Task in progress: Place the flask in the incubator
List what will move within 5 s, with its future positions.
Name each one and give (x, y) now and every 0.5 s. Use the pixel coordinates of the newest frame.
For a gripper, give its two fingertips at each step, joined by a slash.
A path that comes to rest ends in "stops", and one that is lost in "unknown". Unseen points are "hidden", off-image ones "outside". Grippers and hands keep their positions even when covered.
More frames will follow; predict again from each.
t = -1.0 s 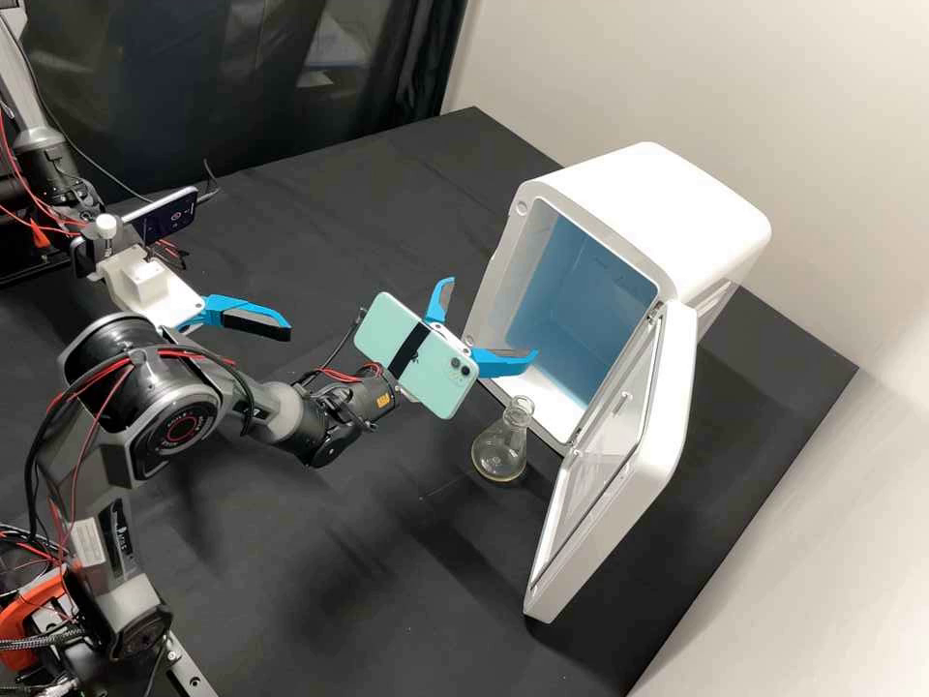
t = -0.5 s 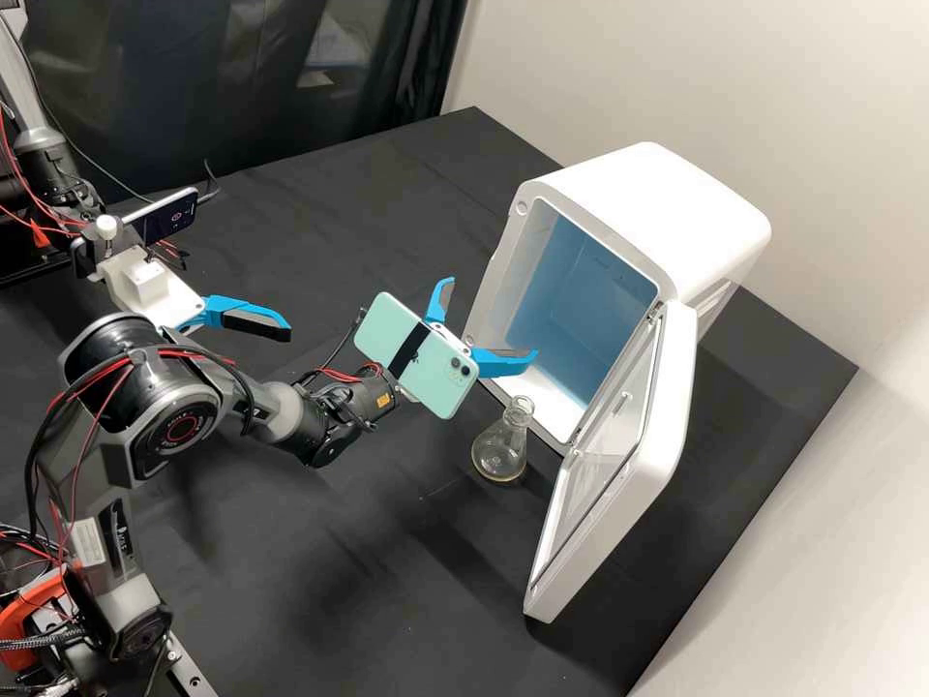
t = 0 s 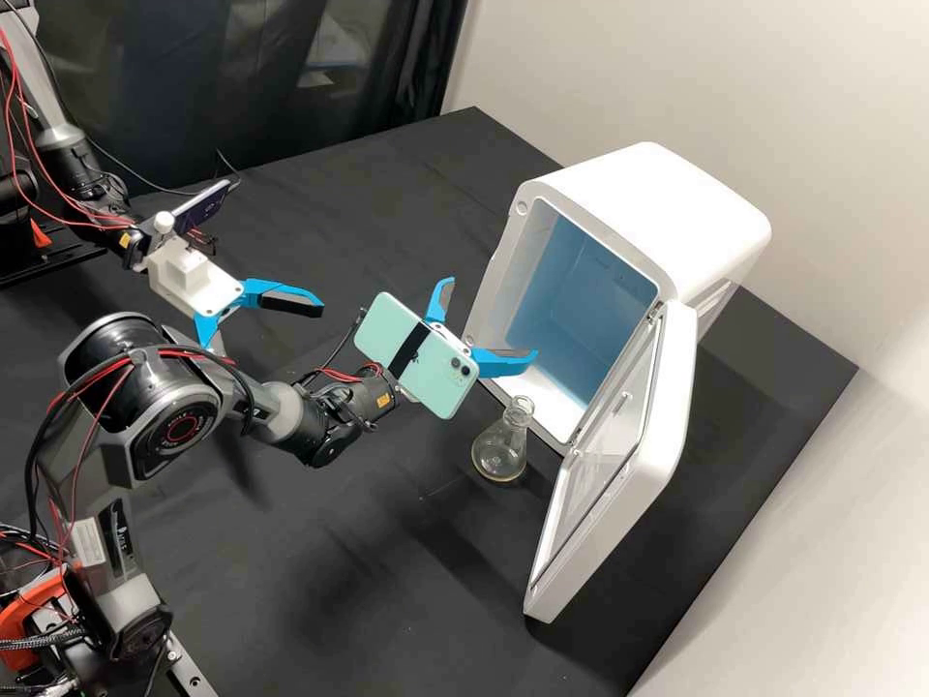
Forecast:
left gripper: (321, 312)/(231, 380) (319, 302)/(233, 373) (325, 289)/(249, 359) (330, 282)/(258, 353) stops
right gripper: (453, 279)/(537, 351) (453, 279)/(536, 351) (453, 279)/(536, 351) (453, 279)/(536, 351) (454, 278)/(537, 351) (459, 314)/(536, 393) (470, 356)/(541, 440) (451, 373)/(522, 453) (445, 370)/(516, 448) (436, 363)/(507, 439) (439, 368)/(509, 447)

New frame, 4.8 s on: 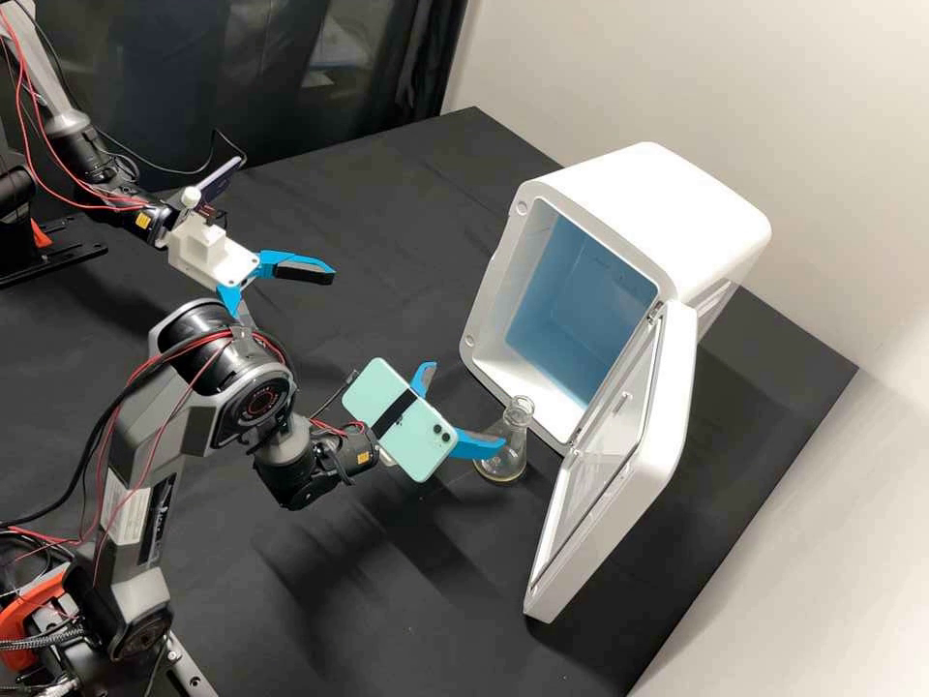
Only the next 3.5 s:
right gripper: (436, 363)/(507, 440) (443, 374)/(512, 454) (447, 383)/(516, 463) (452, 392)/(519, 472) (462, 401)/(522, 484) (469, 407)/(523, 487) (474, 413)/(520, 481) (478, 418)/(517, 476)

